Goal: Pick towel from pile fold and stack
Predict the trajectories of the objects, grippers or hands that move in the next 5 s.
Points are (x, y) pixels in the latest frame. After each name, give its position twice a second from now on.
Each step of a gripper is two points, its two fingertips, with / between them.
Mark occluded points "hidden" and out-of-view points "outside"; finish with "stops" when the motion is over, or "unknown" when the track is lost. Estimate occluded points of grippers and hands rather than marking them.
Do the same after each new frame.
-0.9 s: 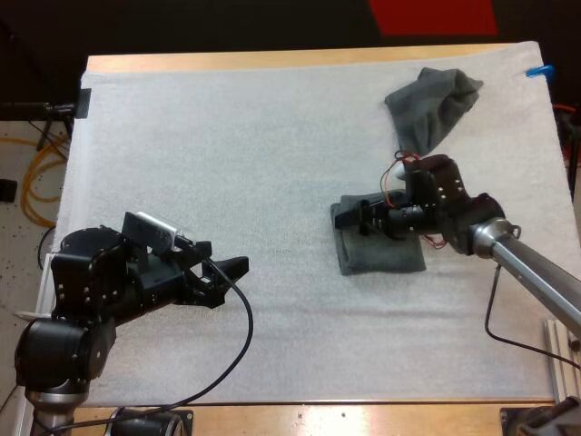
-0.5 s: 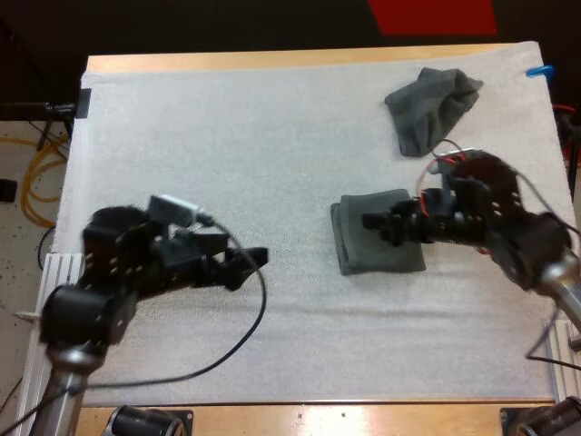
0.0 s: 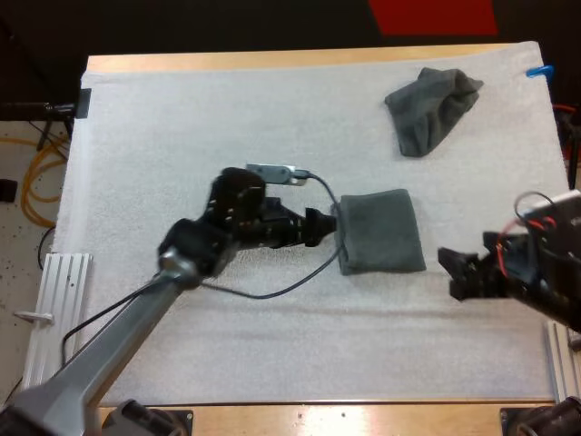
folded dark gray towel: (378, 233) (378, 233) (378, 233) (367, 235) (300, 246) (226, 251) (169, 245) (155, 241) stops
robot's left gripper: (305, 221)/(342, 216) (327, 244)/(358, 228) (351, 243)/(383, 225) (366, 243)/(379, 235) (319, 236)/(320, 236) (197, 241)/(198, 241) (140, 236)/(142, 235) (96, 223)/(128, 218) (108, 183)/(144, 182) (133, 186)/(171, 190) (124, 205)/(165, 214)
robot's right gripper: (443, 259)/(484, 232) (472, 294)/(515, 264) (473, 292)/(517, 263) (473, 292)/(517, 263) (432, 301)/(464, 273) (408, 278)/(437, 255) (405, 273)/(434, 250) (404, 274)/(432, 251) (404, 272)/(431, 246) (451, 229)/(488, 209) (536, 224)/outside

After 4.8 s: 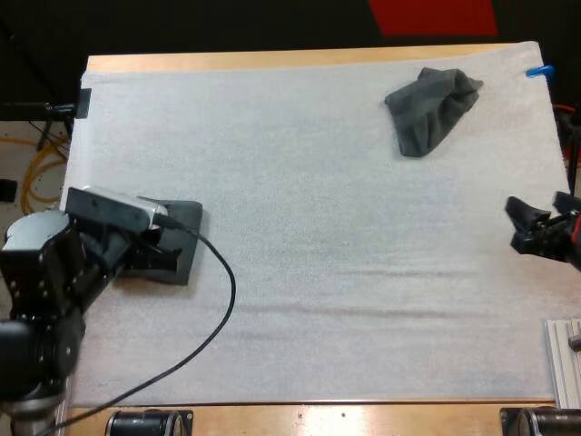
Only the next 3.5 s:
robot's left gripper: (126, 199)/(165, 205) (130, 226)/(172, 242) (88, 292)/(137, 309) (91, 377)/(135, 388) (83, 369)/(127, 372) (118, 305)/(157, 307) (130, 308)/(167, 312) (132, 309)/(169, 313)
robot's right gripper: (512, 210)/(563, 191) (554, 254)/outside outside (568, 356)/outside (556, 341)/outside (536, 319)/outside (529, 319)/outside (529, 318)/outside

